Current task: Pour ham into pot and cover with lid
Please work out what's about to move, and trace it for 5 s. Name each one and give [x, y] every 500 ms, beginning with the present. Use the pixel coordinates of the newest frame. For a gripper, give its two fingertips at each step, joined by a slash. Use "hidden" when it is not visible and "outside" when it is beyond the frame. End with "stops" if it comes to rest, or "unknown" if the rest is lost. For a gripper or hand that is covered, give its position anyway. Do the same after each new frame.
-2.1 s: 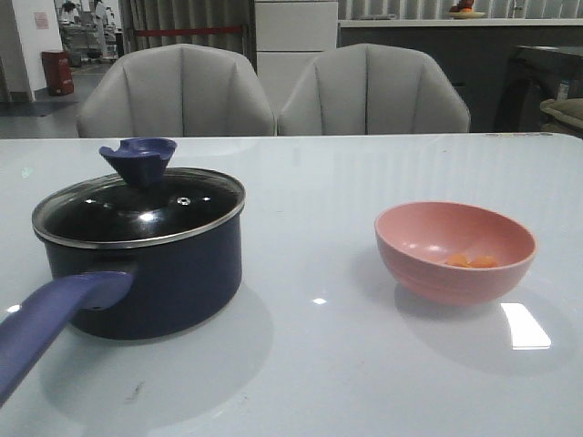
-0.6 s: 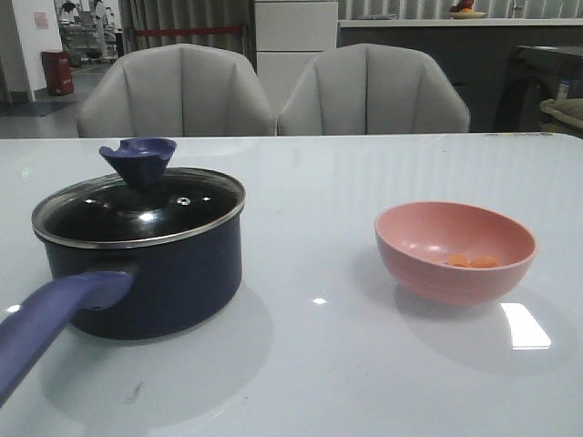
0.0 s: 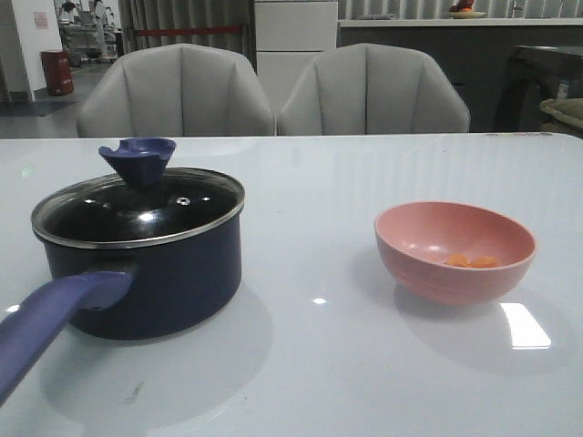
glass lid with blue knob: [138, 200] [138, 200] [138, 200] [138, 200] [138, 200] [138, 200] [138, 200] [138, 200] [145, 186] [137, 164] [56, 153]
left gripper: outside outside outside [9, 24]/[93, 21] [105, 112]/[182, 120] [113, 164]/[189, 176] [116, 167]/[187, 178] [119, 169]/[184, 179] [124, 154]/[187, 166] [111, 131]/[176, 143] outside

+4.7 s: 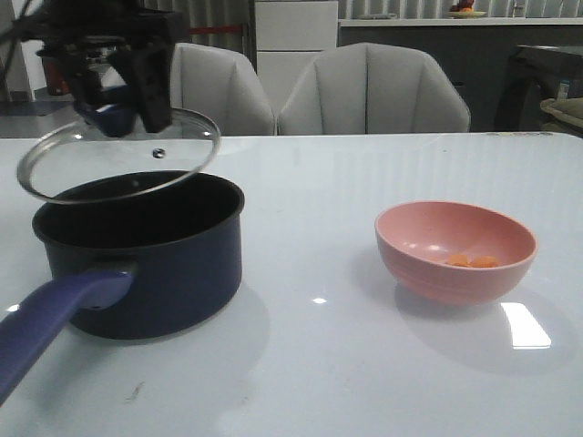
glass lid with blue knob: [118, 151] [6, 155] [5, 259] [6, 271] [7, 278] stops
right gripper: outside outside outside outside outside outside outside outside outside [519, 180]/[573, 182] [487, 241]/[534, 236]

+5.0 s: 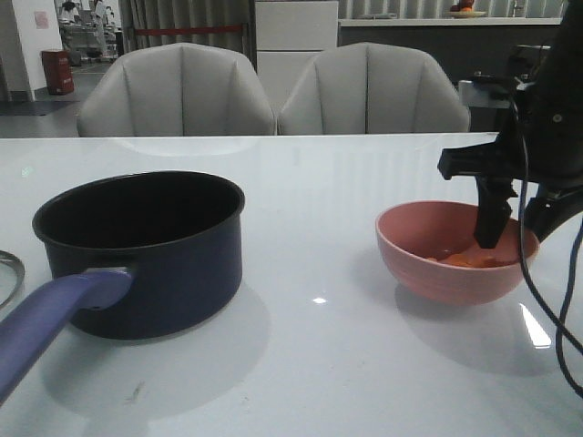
pink bowl: [455, 251] [439, 238] [281, 88] [156, 54] [112, 93] [108, 80] [134, 74] [267, 94] [415, 165] [455, 234] [453, 255]
orange ham slices: [469, 264] [445, 250] [283, 121] [161, 96] [132, 157] [148, 168] hidden hidden hidden hidden hidden
right gripper: [486, 244]/[532, 239] [487, 232]/[510, 228] [327, 75]/[352, 70] [190, 55]/[213, 49] [151, 133]/[173, 129] [149, 125]/[171, 121] [154, 69]/[177, 70] [297, 81]/[324, 80] [458, 163]/[487, 159] [494, 223]/[528, 219] outside

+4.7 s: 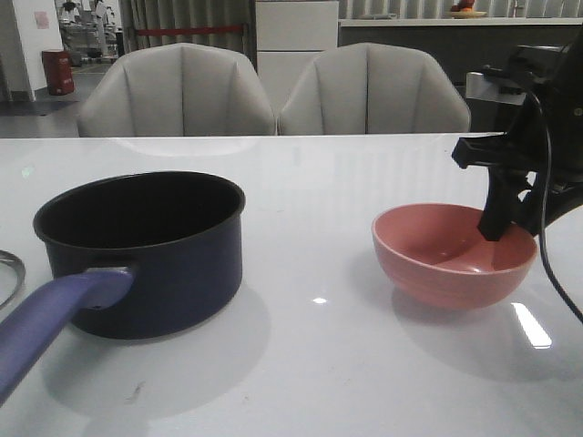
glass lid with blue knob: [7, 278] [7, 278] [7, 278] [7, 278] [7, 278] [7, 278] [7, 278] [7, 278] [7, 278] [8, 277] [10, 245]

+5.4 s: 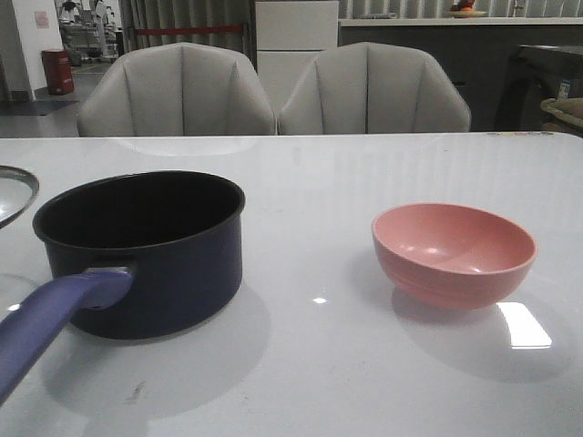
glass lid with blue knob: [11, 195] [79, 179] [116, 183] [125, 190] [131, 192] [135, 198] stops
left gripper: outside [69, 146]/[137, 155] [81, 156]/[148, 165] [90, 164]/[158, 172] [96, 167]/[163, 175] [102, 162]/[169, 170] [99, 98]/[169, 102] [57, 27]/[135, 30] outside outside outside

